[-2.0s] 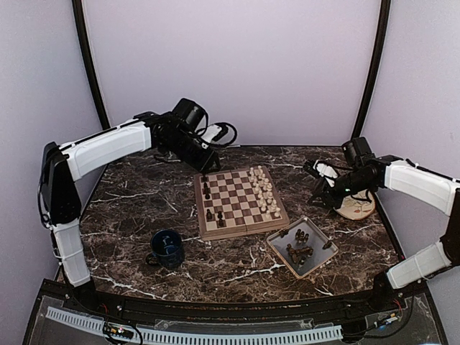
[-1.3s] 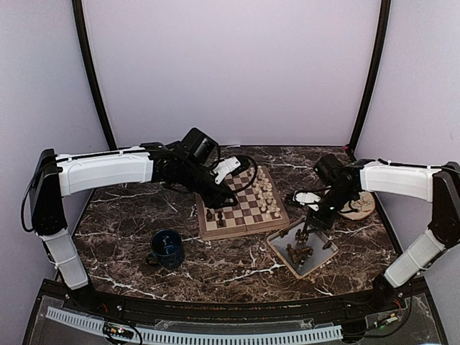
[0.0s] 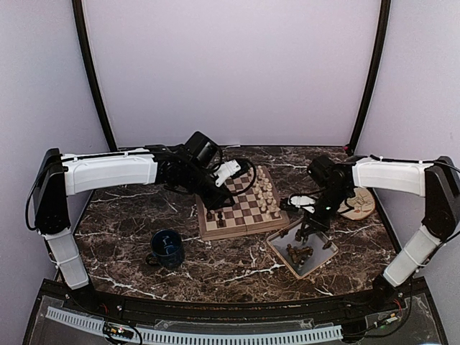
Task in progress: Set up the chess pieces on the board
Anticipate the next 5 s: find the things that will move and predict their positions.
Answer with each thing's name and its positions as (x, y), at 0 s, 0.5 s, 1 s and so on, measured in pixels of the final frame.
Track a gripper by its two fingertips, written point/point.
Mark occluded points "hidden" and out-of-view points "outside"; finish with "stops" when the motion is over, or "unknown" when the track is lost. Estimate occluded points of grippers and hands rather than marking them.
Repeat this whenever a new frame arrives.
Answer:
tall dark chess piece: (302, 235) (280, 206) (245, 196) (237, 207) (235, 209) (235, 209) (235, 209) (235, 208) (234, 206) (234, 204) (211, 198)
robot's left gripper: (228, 197)/(233, 205) (206, 180)/(214, 185) (192, 173)/(201, 178) (191, 173)/(200, 178) (198, 177)/(206, 181) (227, 193)/(234, 200) (232, 206)/(237, 211) (236, 203)/(239, 205) (233, 205)/(238, 209) (231, 203)/(234, 205) (208, 197)/(210, 199)
robot's right gripper: (302, 234)/(302, 232) (280, 196)/(281, 193) (245, 194)/(246, 192) (237, 209)/(238, 205) (249, 204)/(251, 197) (297, 203)/(301, 196) (304, 191)/(307, 183) stops

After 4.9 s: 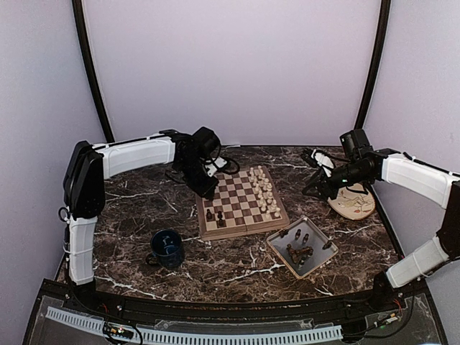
dark chess pawn: (306, 238) (306, 238) (306, 238) (306, 238) (306, 238) (306, 238) (306, 238) (306, 238) (306, 238) (305, 239) (298, 220)
robot's left gripper: (210, 196)/(212, 198) (207, 198)/(209, 200) (208, 200)/(211, 202) (207, 204)/(210, 206) (208, 207)/(210, 209) (205, 207)/(211, 211) (205, 184)/(211, 189) (204, 174)/(210, 179) (206, 176)/(212, 180) (206, 178)/(212, 183) (205, 180)/(212, 185)
robot's right gripper: (303, 192)/(307, 185) (303, 193)/(306, 186) (302, 195)/(306, 188) (302, 196)/(306, 189) (302, 196)/(306, 189) (302, 196)/(306, 189) (303, 196)/(307, 189) (305, 224)/(307, 216) (307, 239)/(309, 231) (306, 239)/(306, 237) (304, 233)/(305, 230)

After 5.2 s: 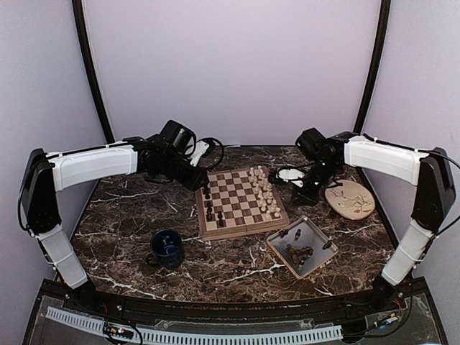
dark chess pawn: (293, 202) (250, 203) (235, 209) (233, 211) (233, 211) (233, 210) (231, 209) (227, 208) (220, 208) stops
robot's left gripper: (200, 178)/(207, 182) (184, 166)/(191, 169) (181, 163)/(189, 166) (192, 168)/(198, 171) (227, 204)/(233, 209) (228, 206)/(234, 211) (231, 209)/(234, 211) (227, 205)/(229, 207) (220, 206)/(222, 208) stops
robot's right gripper: (291, 207)/(292, 204) (248, 204)/(249, 201) (235, 214)/(236, 209) (252, 211)/(254, 204) (296, 215)/(299, 208) (295, 209)/(298, 202) (295, 211)/(297, 203) (294, 212)/(297, 205) (294, 214)/(297, 207) stops

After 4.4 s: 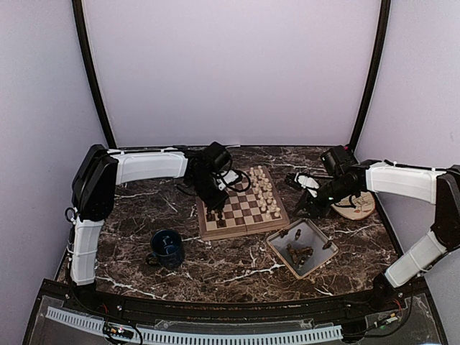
dark chess pawn: (298, 234) (298, 234) (298, 234) (298, 234) (298, 234) (298, 234) (298, 234) (298, 234) (294, 229) (279, 202) (253, 193)
robot's left gripper: (220, 206)/(222, 208) (220, 204)/(222, 206) (219, 205)/(221, 207) (218, 204)/(222, 208) (221, 196)/(226, 200) (209, 166)/(216, 172) (205, 168)/(211, 173) (205, 168)/(212, 174) (206, 169)/(213, 175) (202, 167)/(209, 172) (184, 152)/(192, 155)
robot's right gripper: (294, 215)/(297, 208) (294, 216)/(296, 208) (294, 216)/(297, 209) (294, 217)/(297, 210) (294, 215)/(297, 208) (295, 223)/(297, 216) (296, 234)/(297, 228) (298, 234)/(299, 230) (298, 235)/(299, 233) (285, 203)/(286, 201) (247, 199)/(248, 197)

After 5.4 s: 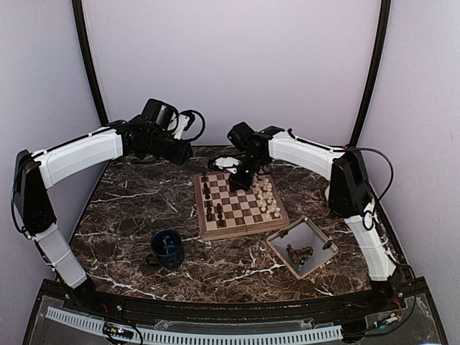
dark chess pawn: (231, 189) (222, 197) (218, 199) stops
robot's left gripper: (183, 151)/(191, 154) (180, 150)/(188, 153) (180, 150)/(188, 153) (179, 150)/(187, 152) (179, 150)/(187, 153) (184, 154)/(192, 157) (208, 177)/(215, 182) stops
robot's right gripper: (232, 190)/(233, 188) (222, 199)/(222, 197) (218, 200)/(219, 198) (217, 203)/(219, 198) (218, 203)/(221, 196) (250, 190)/(253, 182) (296, 239)/(296, 230) (304, 265)/(303, 254) (302, 262)/(301, 254) (302, 262)/(302, 259) (304, 267)/(303, 264)

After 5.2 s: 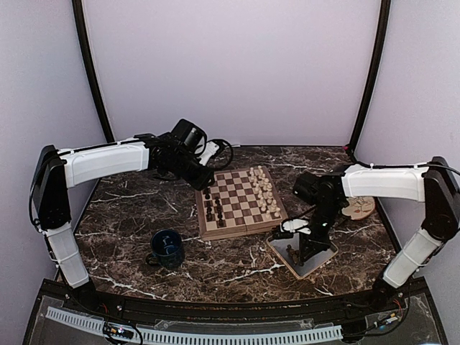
dark chess rook: (302, 259) (271, 238) (226, 214) (215, 219) (209, 222) stops
robot's left gripper: (206, 178)/(213, 183) (197, 171)/(205, 175) (167, 142)/(175, 143) (162, 141)/(170, 141) (163, 141)/(171, 141) (164, 141)/(171, 141) (164, 141)/(172, 142) (164, 141)/(172, 142) (178, 143)/(183, 144) (224, 176)/(229, 180) (223, 176)/(227, 182)
robot's right gripper: (302, 260)/(302, 257) (276, 217)/(276, 214) (227, 213)/(227, 209) (209, 216)/(209, 213) (209, 223)/(209, 220) (210, 224)/(210, 221) (210, 225)/(210, 219) (210, 226)/(210, 217) (252, 209)/(254, 198) (311, 235)/(313, 226) (314, 253)/(315, 245)

